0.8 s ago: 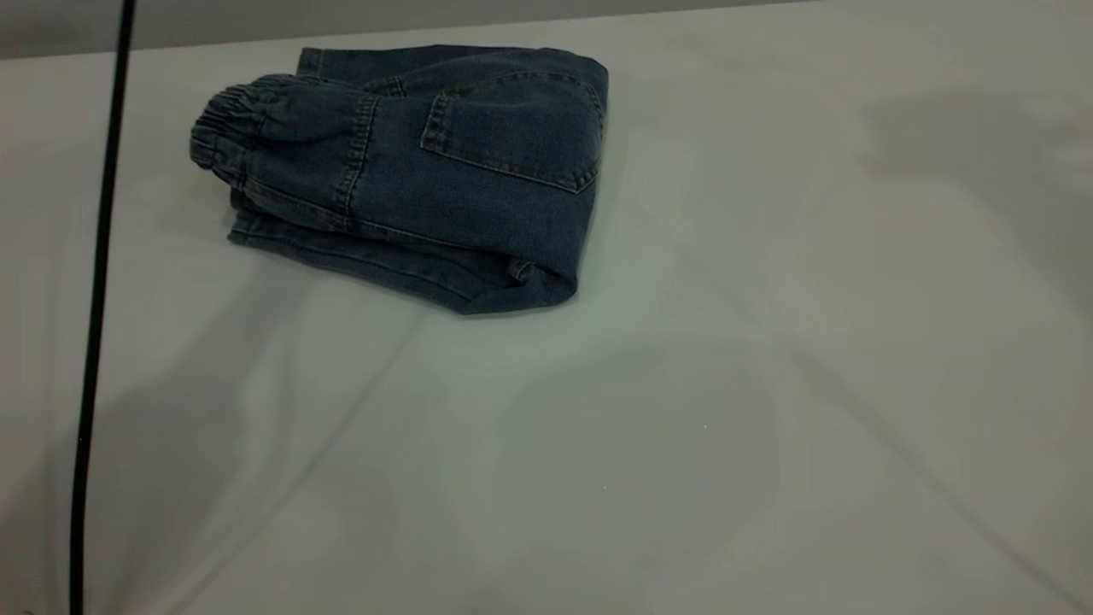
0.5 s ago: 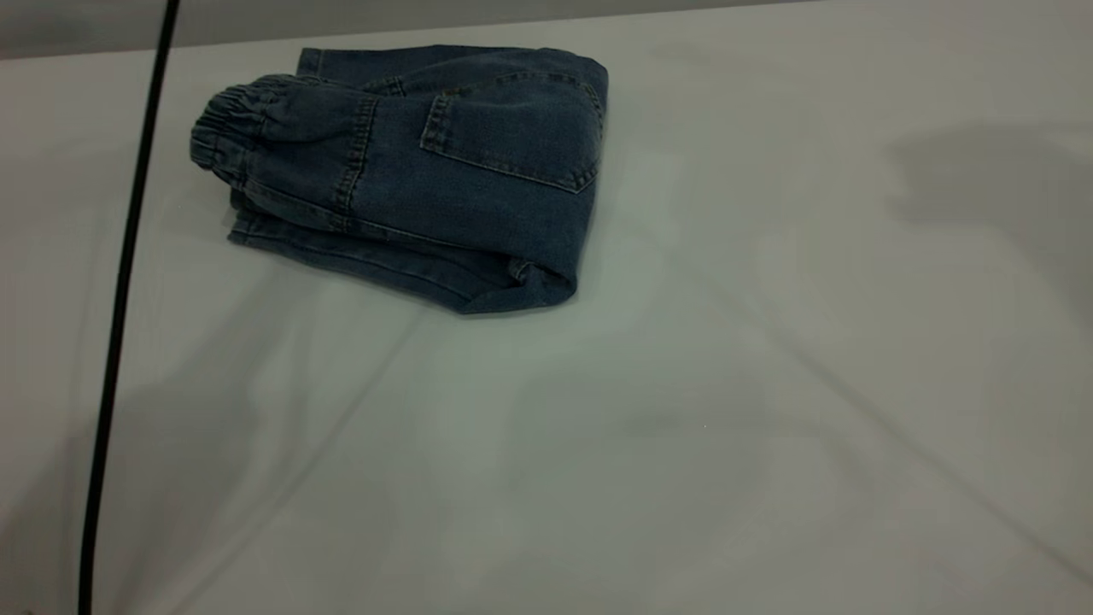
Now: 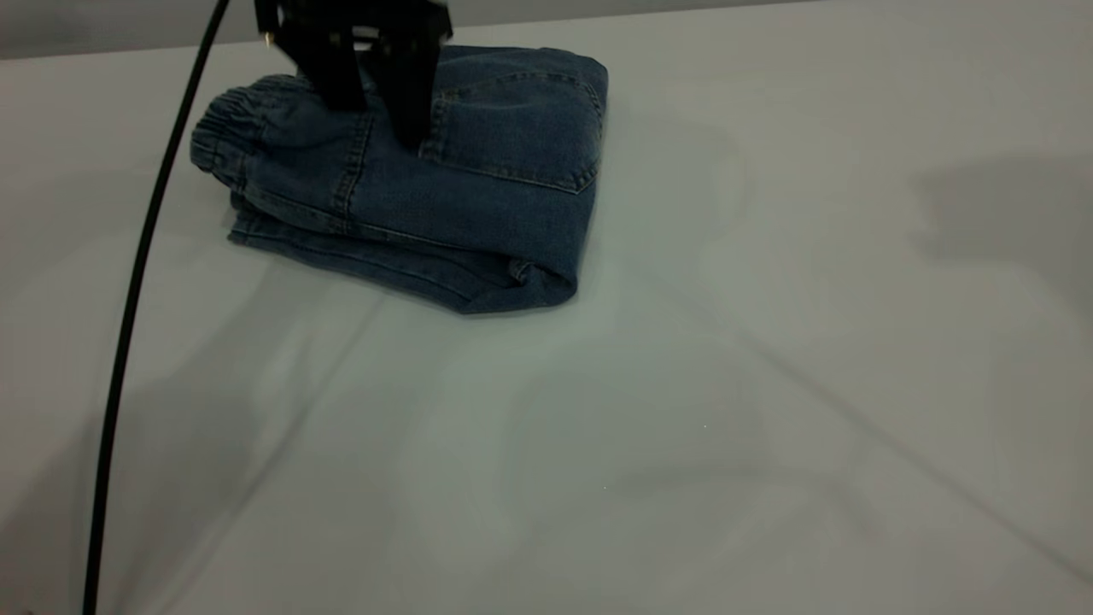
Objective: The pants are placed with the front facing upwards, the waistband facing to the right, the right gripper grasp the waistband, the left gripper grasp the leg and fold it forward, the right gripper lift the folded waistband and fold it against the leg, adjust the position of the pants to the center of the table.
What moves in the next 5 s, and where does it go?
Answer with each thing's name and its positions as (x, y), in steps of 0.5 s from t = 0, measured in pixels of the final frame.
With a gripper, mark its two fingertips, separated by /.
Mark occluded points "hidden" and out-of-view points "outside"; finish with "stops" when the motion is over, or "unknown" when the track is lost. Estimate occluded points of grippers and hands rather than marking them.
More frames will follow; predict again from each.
folded blue denim pants: (418, 174) (422, 177) (465, 206) (506, 234) (516, 236) (526, 238) stops
robot's left gripper: (364, 116)/(415, 134) (370, 186)/(416, 207) (405, 232)/(456, 248) (489, 271)/(550, 287) (518, 252)/(578, 271) outside/(570, 4) outside outside stops

